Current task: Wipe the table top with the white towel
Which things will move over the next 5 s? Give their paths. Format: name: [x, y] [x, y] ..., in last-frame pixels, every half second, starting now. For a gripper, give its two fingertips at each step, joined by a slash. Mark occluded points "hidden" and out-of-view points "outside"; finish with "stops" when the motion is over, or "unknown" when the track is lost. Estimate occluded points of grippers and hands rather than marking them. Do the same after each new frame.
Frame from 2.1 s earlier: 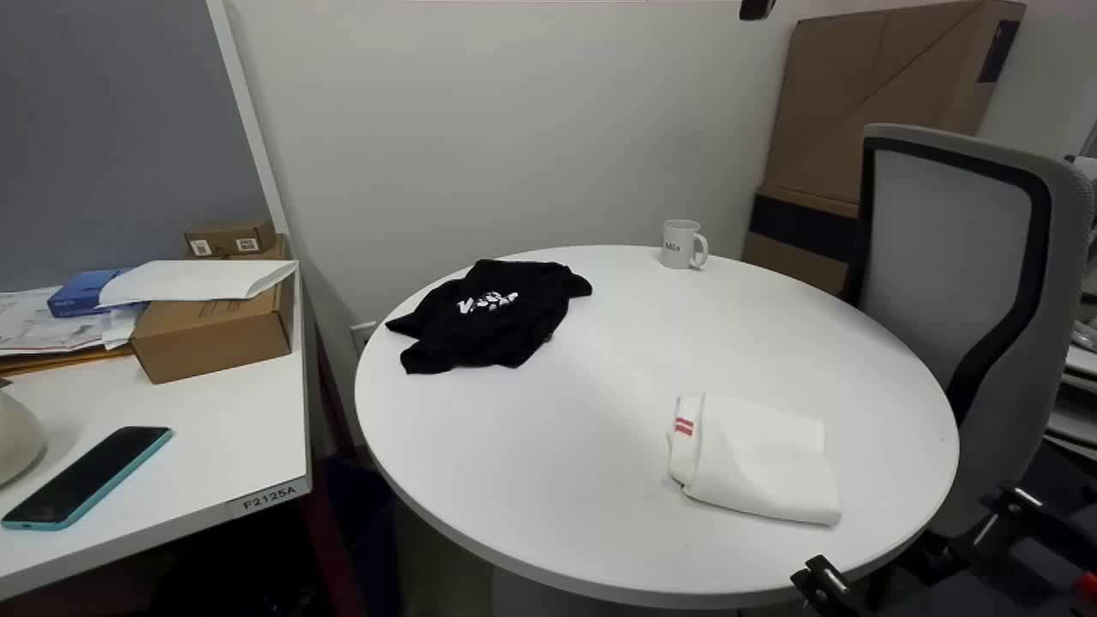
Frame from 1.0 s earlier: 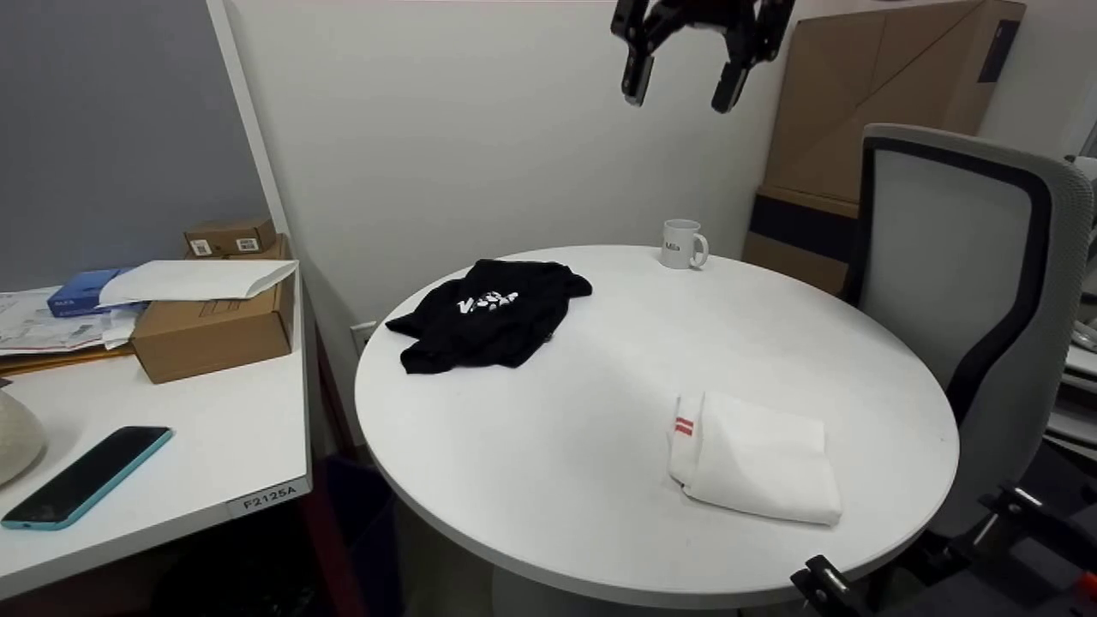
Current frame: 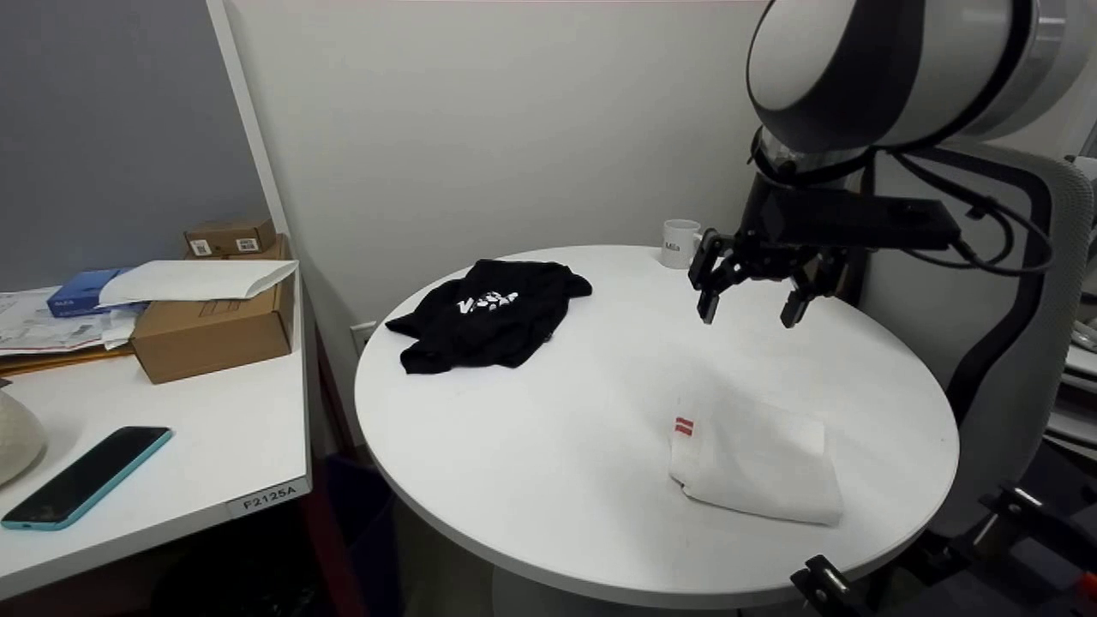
white towel with red stripes: [752, 458] [752, 458] [752, 458] [751, 457] [734, 451] [695, 428] [677, 389] [741, 364] [757, 387] [690, 411] [620, 373]
gripper: [782, 322]/[707, 320] [793, 392]/[718, 390] [775, 443]/[700, 444] [755, 457]/[711, 457] [726, 455]/[714, 455] [669, 436]/[660, 435] [651, 389]/[643, 389] [736, 360]/[729, 359] [753, 392]/[745, 391] [670, 421]/[662, 420] [598, 380]/[590, 380]

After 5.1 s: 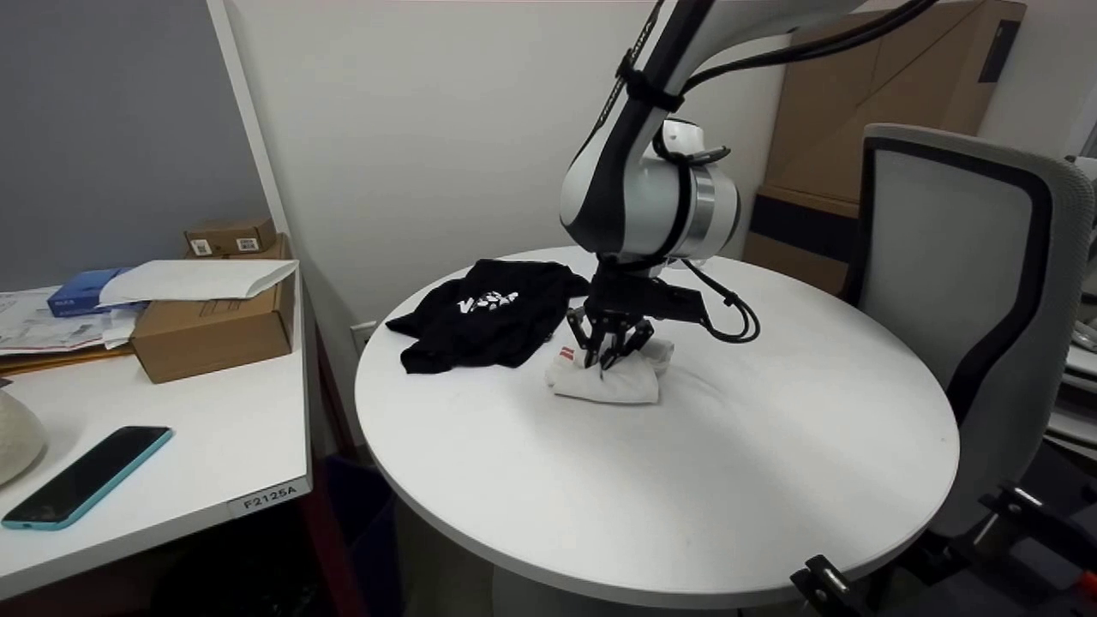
white towel with red stripes: [610, 368] [706, 349] [789, 380] [757, 429] [618, 416] [644, 371] [715, 344] [740, 385] [705, 438] [657, 400] [672, 371]
gripper: [601, 373]/[594, 372] [696, 346]/[689, 345] [797, 377]/[788, 376] [751, 435]/[742, 434] [587, 427]/[578, 427] [611, 360]/[604, 359] [712, 340]/[705, 339] [736, 386]/[728, 386] [690, 447]/[682, 447] [620, 415]/[612, 416] [652, 359]/[645, 359]

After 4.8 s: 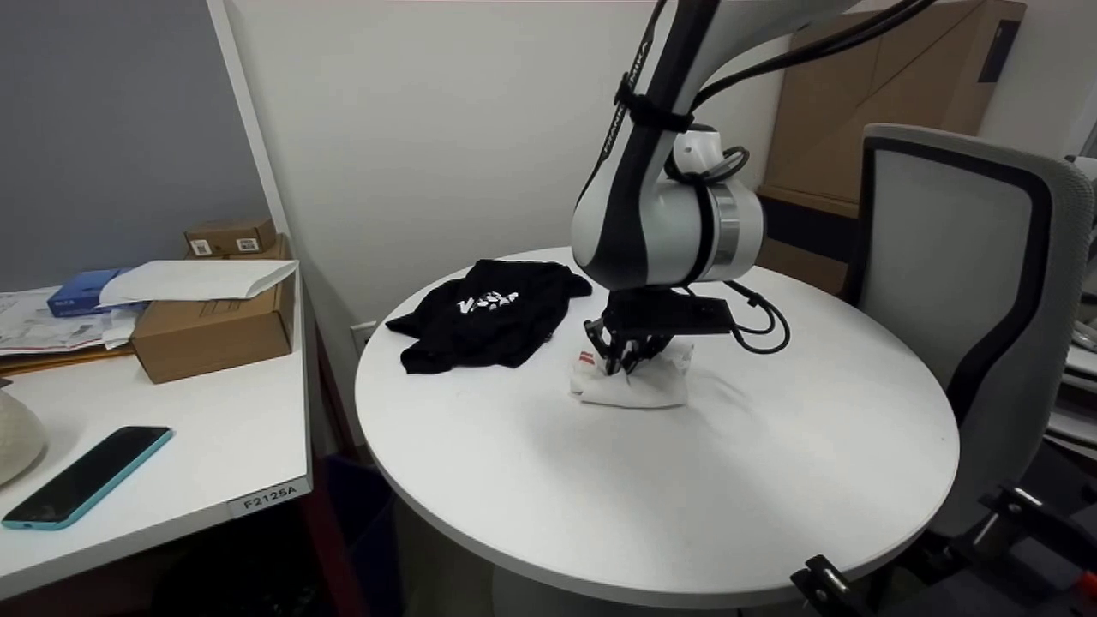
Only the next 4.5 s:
white towel with red stripes: [631, 372] [734, 368] [788, 404] [715, 460] [651, 406] [662, 354] [727, 354] [698, 407] [677, 429] [673, 430]
gripper: [622, 377]/[615, 377] [723, 352]/[716, 352] [790, 401]/[781, 401] [701, 464]/[692, 463] [606, 414]/[597, 413] [645, 351]/[638, 349] [728, 347]/[721, 345] [691, 409]/[683, 407] [654, 435]/[617, 434] [686, 388]/[624, 386]

